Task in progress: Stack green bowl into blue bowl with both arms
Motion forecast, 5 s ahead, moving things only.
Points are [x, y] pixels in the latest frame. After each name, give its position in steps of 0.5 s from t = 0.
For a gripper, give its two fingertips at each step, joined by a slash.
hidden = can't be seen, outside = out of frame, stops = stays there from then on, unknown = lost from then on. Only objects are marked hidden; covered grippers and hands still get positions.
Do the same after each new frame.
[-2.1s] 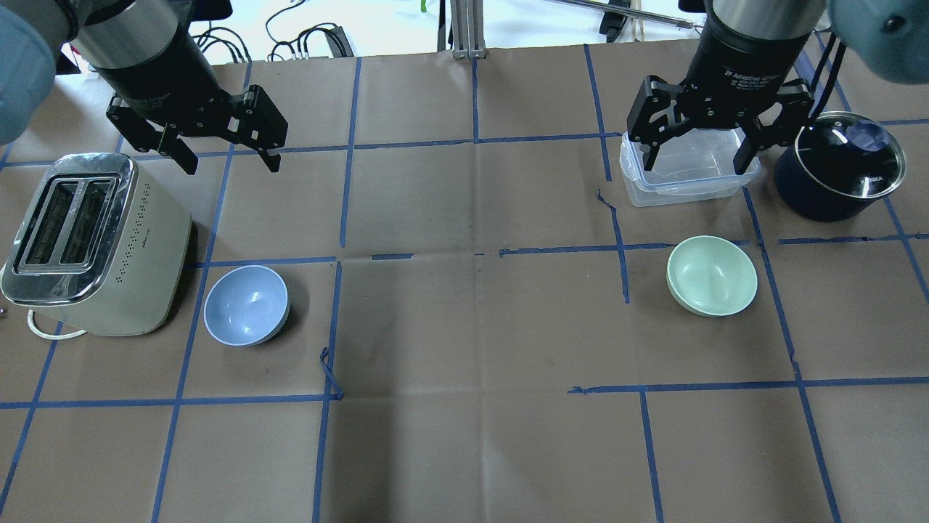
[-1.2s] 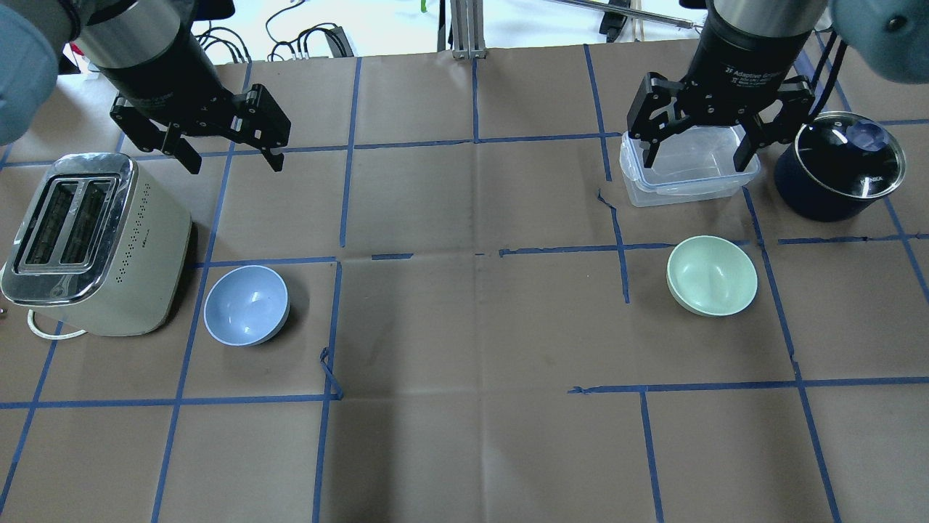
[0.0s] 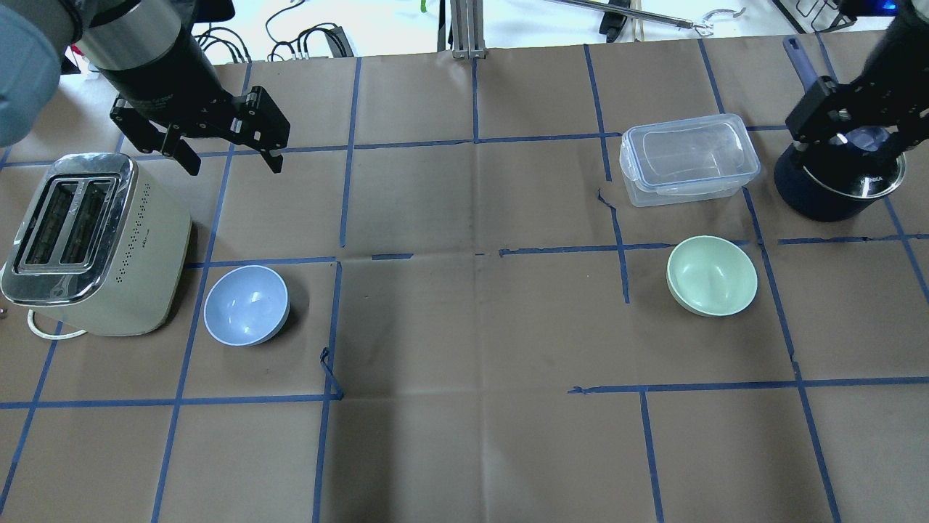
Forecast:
blue bowl: [247, 305] [247, 305] [247, 305] [247, 305] [247, 305] [247, 305] [293, 286] [353, 262] [412, 238] [430, 238] [448, 237]
green bowl: [711, 276] [711, 276] [711, 276] [711, 276] [711, 276] [711, 276] [711, 276] [711, 275] [711, 275] [720, 242] [729, 210]
robot's left gripper: [200, 169]/[277, 166] [197, 182]/[272, 178] [216, 256]/[278, 253] [242, 285]/[295, 282] [263, 305]/[310, 303] [280, 305]/[292, 305] [288, 294]/[290, 294] [356, 253]/[358, 253] [448, 232]/[450, 232] [491, 238]/[493, 238] [499, 239]/[507, 239]
robot's right gripper: [795, 165]/[873, 166] [803, 216]/[871, 217] [770, 247]/[833, 250] [753, 249]/[815, 251] [740, 260]/[799, 262] [728, 272]/[784, 274] [720, 289]/[775, 291] [731, 277]/[767, 278] [749, 273]/[751, 273] [770, 239]/[772, 239] [804, 202]/[807, 202]

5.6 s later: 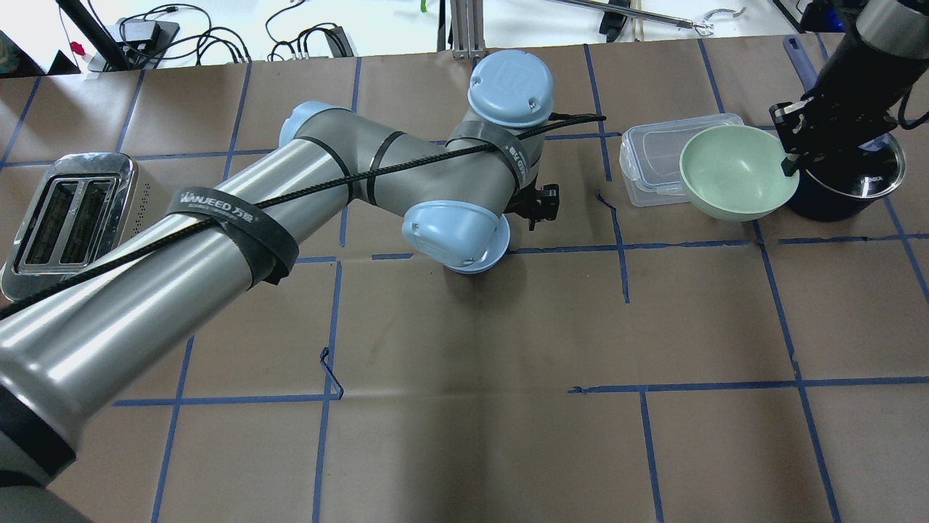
green bowl: [739, 173] [676, 172] [606, 179] [531, 193] [469, 206] [469, 219] [469, 231] stops
robot's left gripper: [472, 219]/[520, 219] [377, 207]/[442, 210] [242, 189]/[317, 192] [226, 194]/[301, 195] stops
robot's right gripper: [787, 172]/[789, 172] [729, 171]/[731, 171] [658, 179]/[661, 180] [560, 194]/[562, 194] [512, 212]/[514, 213] [507, 227]/[510, 227] [498, 218]/[514, 221] [481, 187]/[534, 198] [510, 170]/[577, 176] [593, 159]/[671, 160] [624, 169]/[704, 171]

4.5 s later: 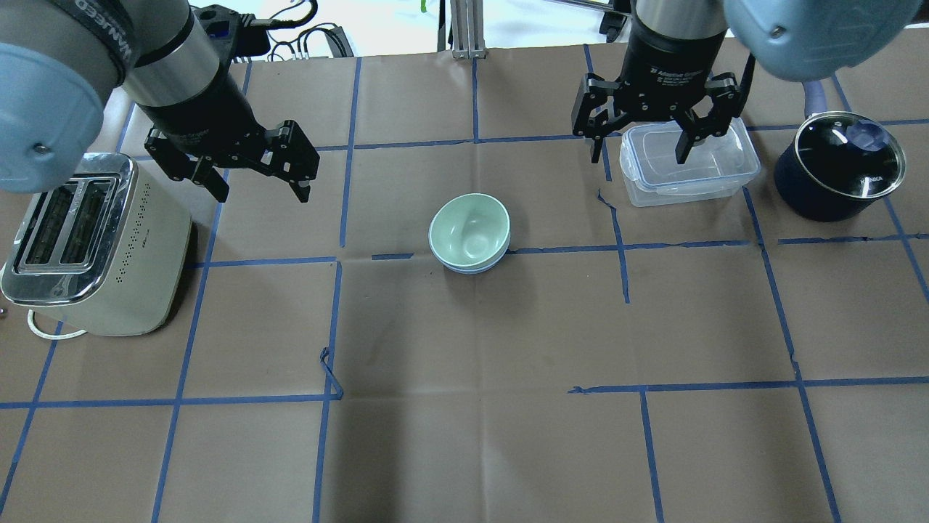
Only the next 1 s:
robot's right gripper: [595, 159]/[673, 160] [625, 169]/[704, 171] [633, 161]/[713, 164]

